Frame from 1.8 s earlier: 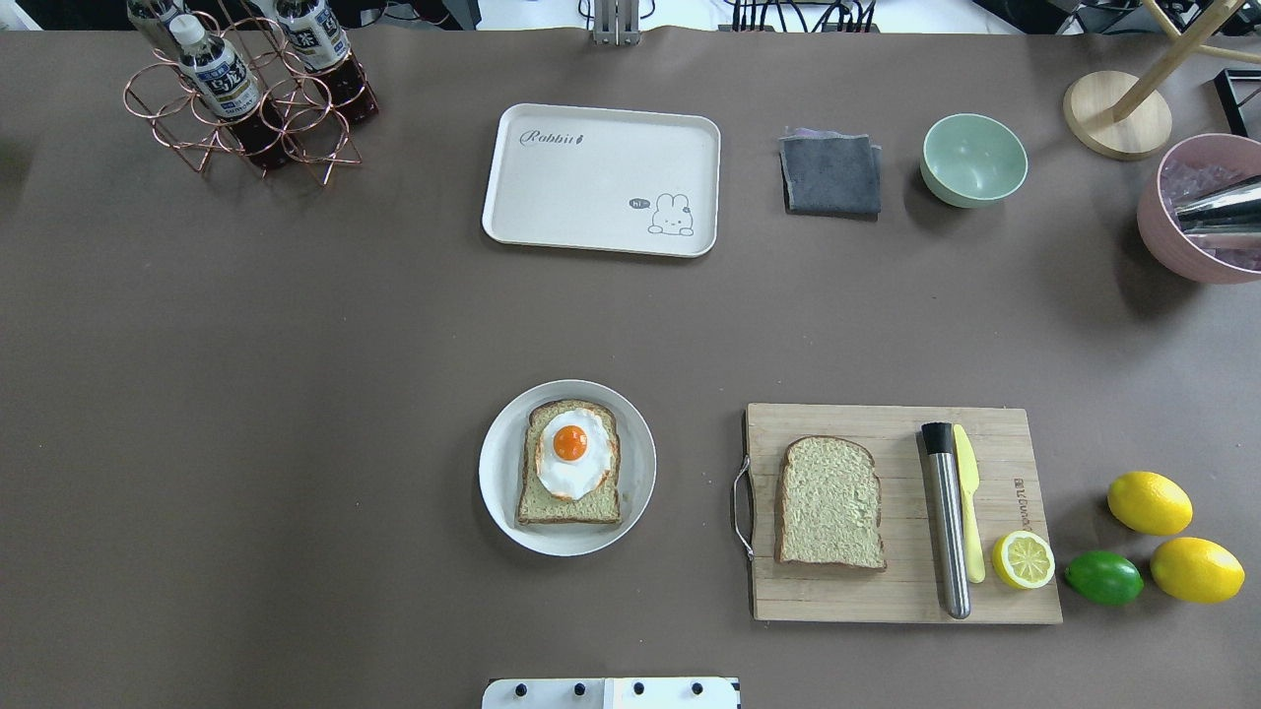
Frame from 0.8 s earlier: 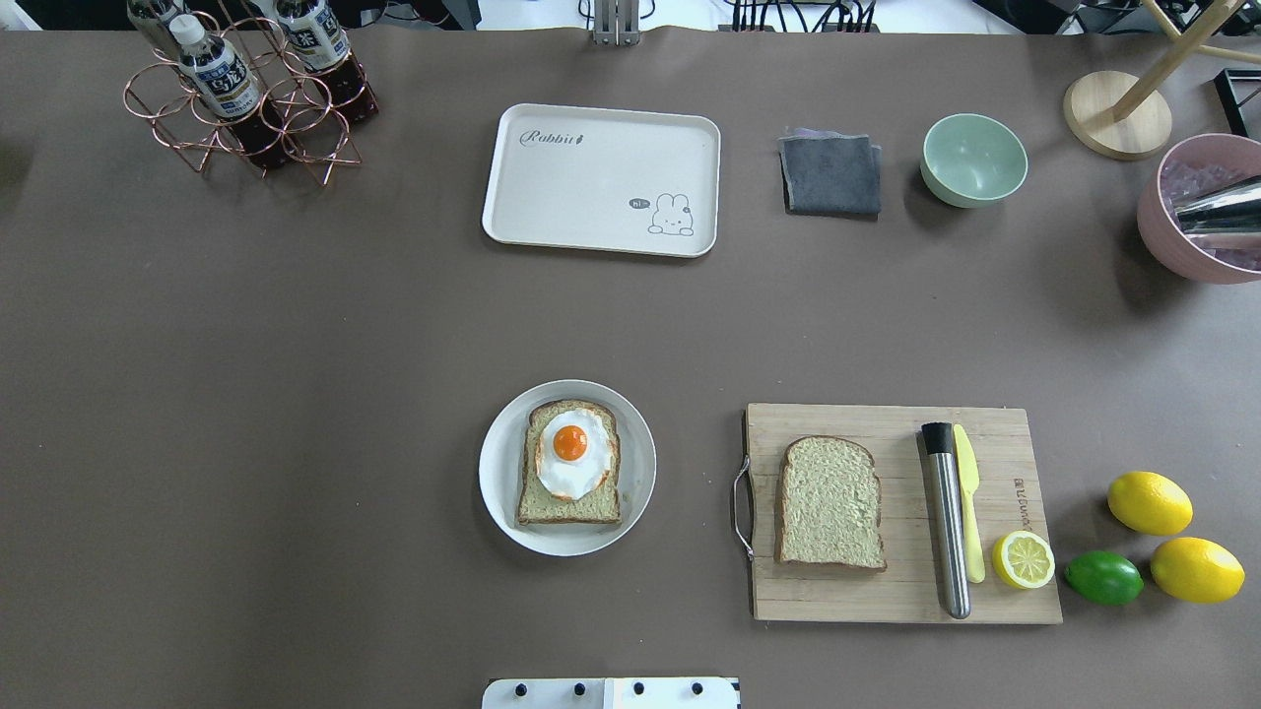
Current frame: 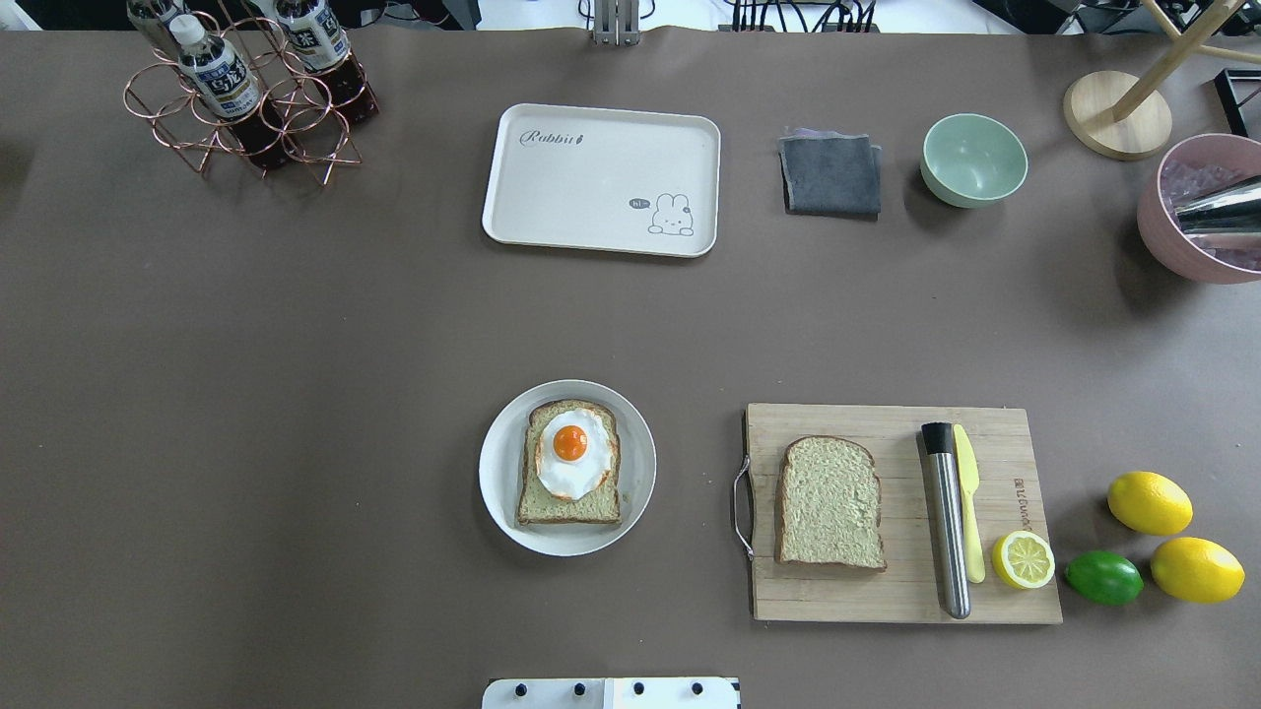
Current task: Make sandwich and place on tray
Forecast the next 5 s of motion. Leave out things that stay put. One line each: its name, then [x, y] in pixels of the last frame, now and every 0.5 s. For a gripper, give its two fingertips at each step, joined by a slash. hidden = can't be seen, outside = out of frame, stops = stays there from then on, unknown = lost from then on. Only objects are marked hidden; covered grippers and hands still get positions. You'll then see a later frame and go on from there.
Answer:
plain bread slice: [829, 504] [829, 504] [829, 504] [829, 504] [829, 504] [830, 504] [831, 504] [831, 504] [795, 488] [757, 471] [666, 460]
robot's right gripper: [1220, 331]/outside [1065, 352]/[1135, 363] [945, 394]/[1012, 410] [870, 432]/[930, 447] [841, 466]/[891, 476] [845, 478]/[889, 486] [844, 483]/[886, 490] [853, 486]/[879, 491] [855, 487]/[861, 488] [801, 457]/[807, 459] [698, 444]/[703, 445]

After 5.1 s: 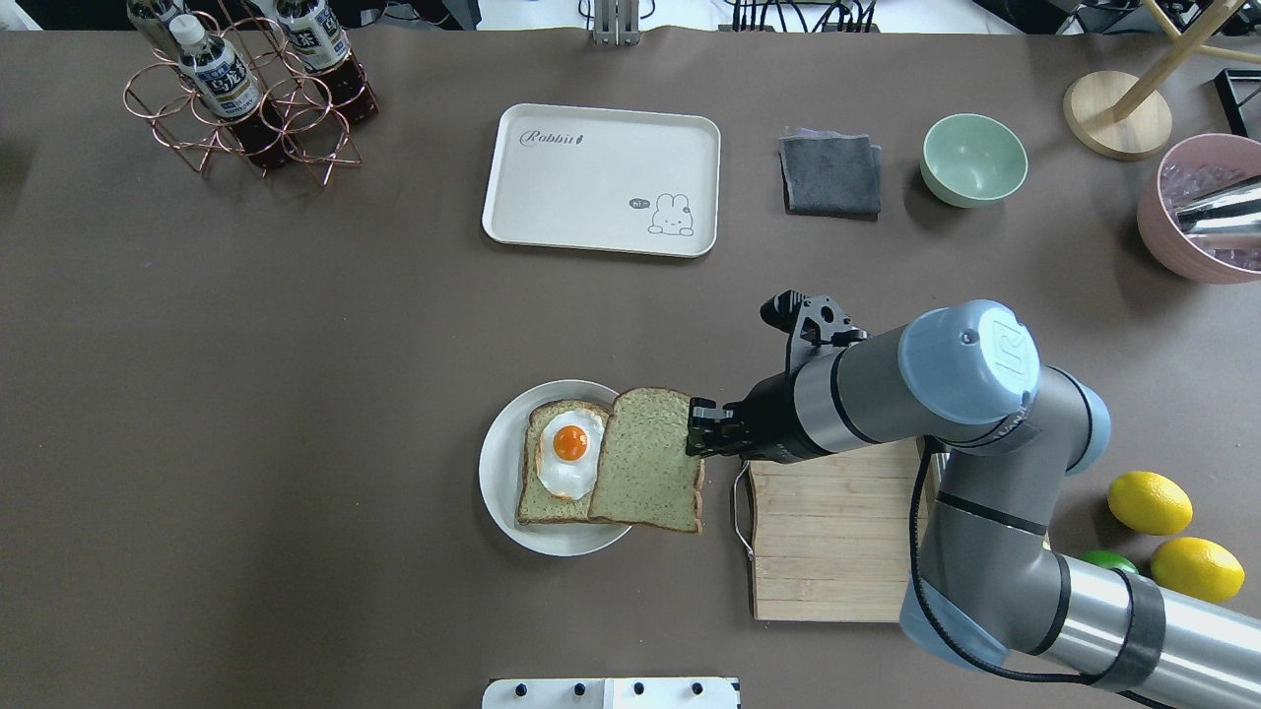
plain bread slice: [648, 459] [585, 466] [563, 455] stops
robot's left gripper: outside outside outside outside outside outside outside outside outside [73, 356]/[147, 351] [221, 389]/[295, 382]
robot's right gripper: [687, 446]/[691, 447] [607, 447]/[612, 448] [596, 435]/[601, 436] [604, 436]/[608, 436] [604, 437]/[608, 438] [596, 437]/[614, 440] [580, 417]/[648, 429] [661, 370]/[727, 386] [751, 353]/[820, 369] [887, 342]/[957, 348] [1017, 352]/[1088, 350]

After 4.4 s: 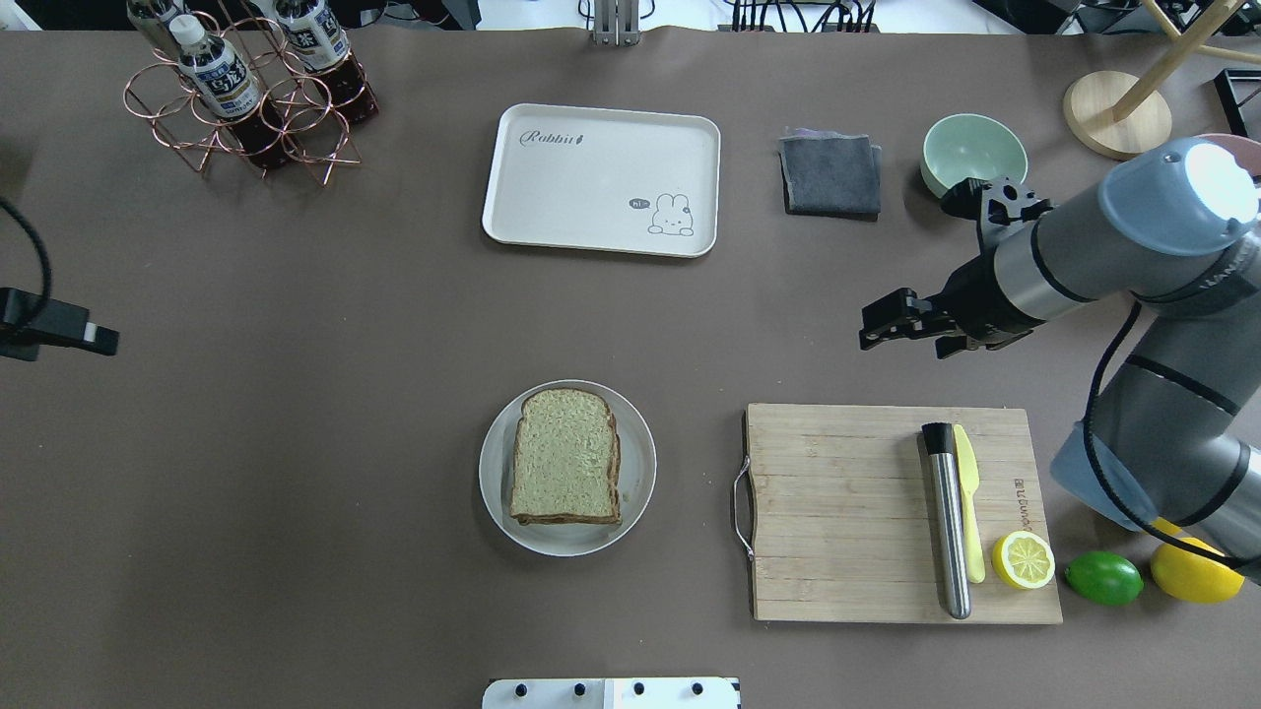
plain bread slice: [564, 455] [564, 455] [564, 455] [564, 455] [564, 455] [564, 455] [564, 456] [569, 459] [573, 463] [577, 463] [574, 424]
round white plate: [567, 467] [567, 467] [567, 467] [567, 467] [567, 467] [567, 467] [568, 467] [573, 470] [577, 474] [581, 473] [576, 435]
bread slice with egg topping: [569, 465] [569, 465] [569, 465] [569, 465] [569, 465] [569, 465] [570, 465] [574, 468] [578, 470] [581, 469] [577, 432]
robot's left gripper: [47, 353]/[121, 348] [212, 386]/[287, 379] [284, 402]/[360, 396] [378, 428]/[450, 421] [440, 453]/[502, 450] [459, 460]/[494, 459] [466, 468]/[500, 467] [475, 479]/[504, 478] [482, 480]/[500, 480] [502, 473]/[505, 473] [496, 435]/[499, 435]
robot's right gripper: [870, 342]/[940, 349] [1007, 351]/[1078, 350] [1058, 359]/[1130, 355] [1076, 361]/[1149, 358] [1083, 364]/[1156, 361] [1085, 363]/[1158, 360] [1087, 365]/[1159, 362] [1091, 366]/[1163, 364] stops

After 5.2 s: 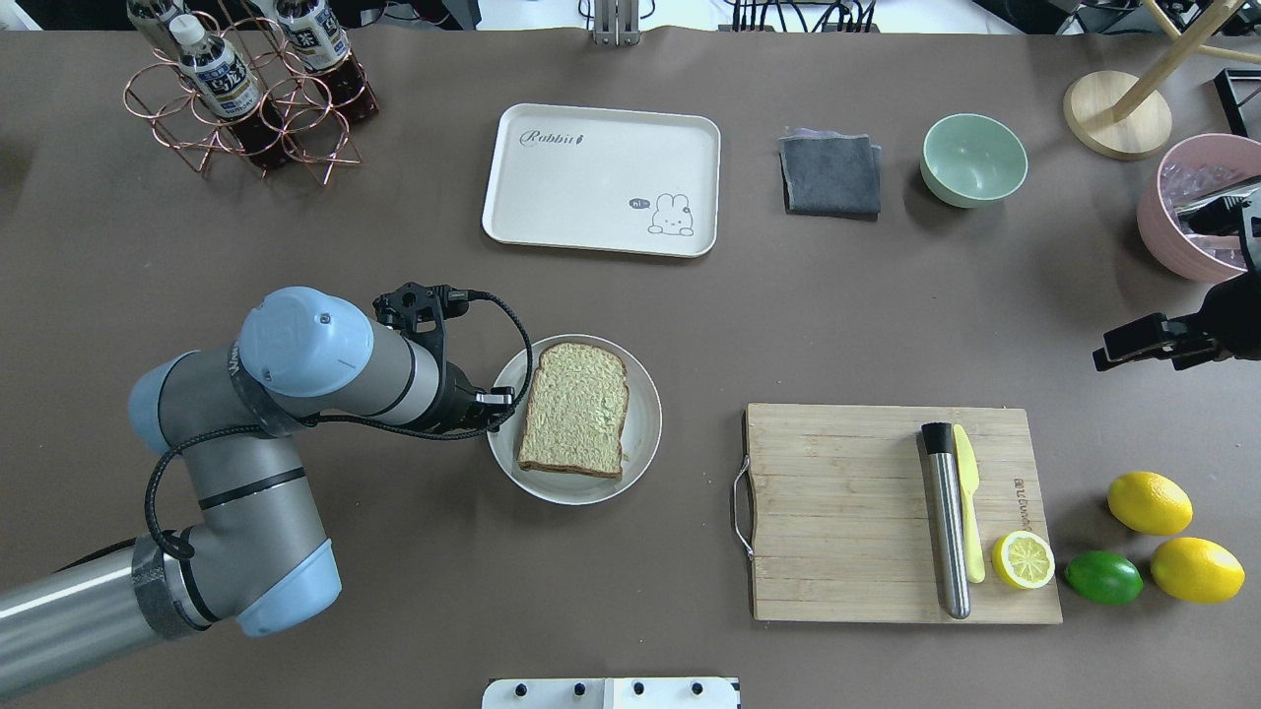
plain bread slice: [573, 408] [572, 354] [570, 299] [580, 253] [592, 208] [598, 181] [600, 162] [597, 150] stops
round white plate: [573, 420] [572, 367] [571, 315] [581, 268] [592, 222] [597, 193] [598, 174] stops
bread slice with egg topping: [575, 416] [574, 363] [574, 311] [584, 265] [595, 220] [601, 192] [602, 173] [599, 162] stops
robot's left gripper: [494, 421]/[496, 421] [495, 373]/[497, 372] [496, 312]/[499, 311] [514, 249]/[517, 248] [528, 212]/[530, 211] [529, 196]/[531, 195] [528, 185]/[530, 184] [526, 176]/[529, 175] [511, 174]/[561, 158] [453, 186]/[515, 167] [299, 210]/[367, 203]
robot's right gripper: [1099, 361]/[1172, 360] [1099, 360]/[1173, 359] [1095, 358]/[1168, 356] [1089, 355]/[1161, 353] [1078, 347]/[1149, 345] [1074, 347]/[1146, 344] [1069, 350]/[1141, 347] [1060, 350]/[1131, 347] [1051, 346]/[1121, 342] [1056, 338]/[1127, 335] [1108, 319]/[1183, 317]

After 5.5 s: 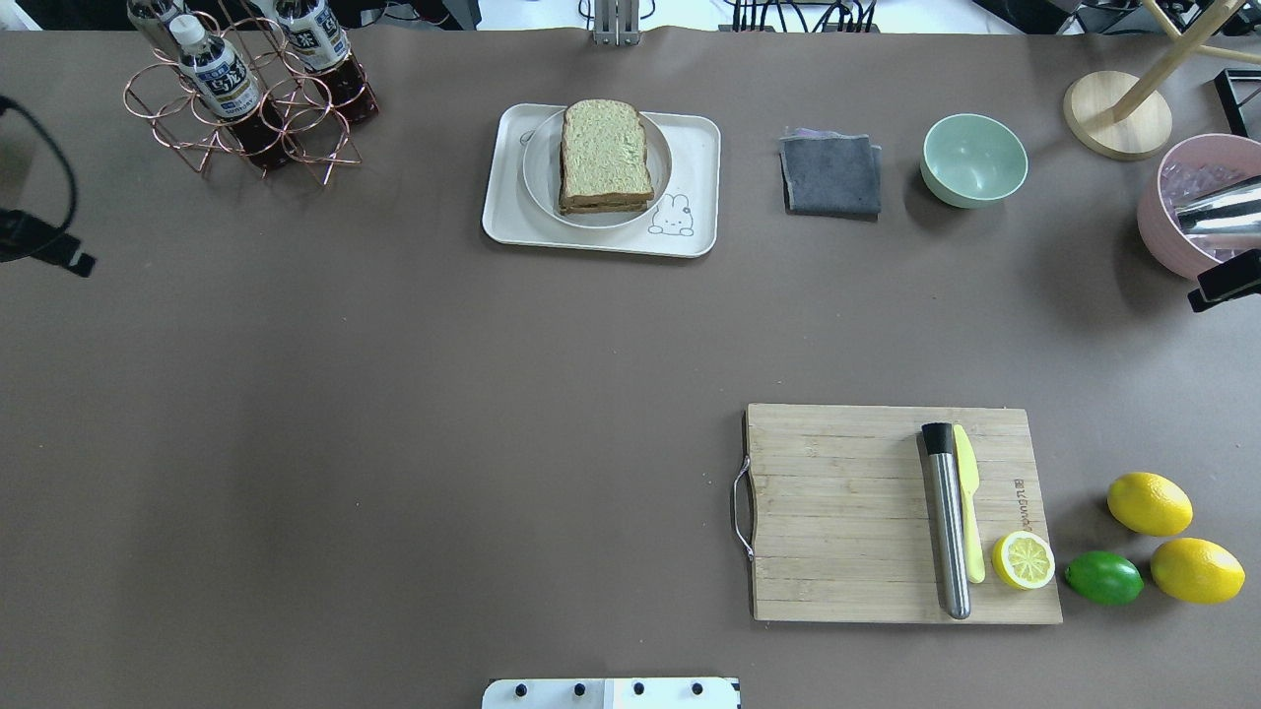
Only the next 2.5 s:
robot's left gripper: outside/[47, 280] outside outside outside outside outside
robot's right gripper: [1211, 300]/outside outside outside outside stops

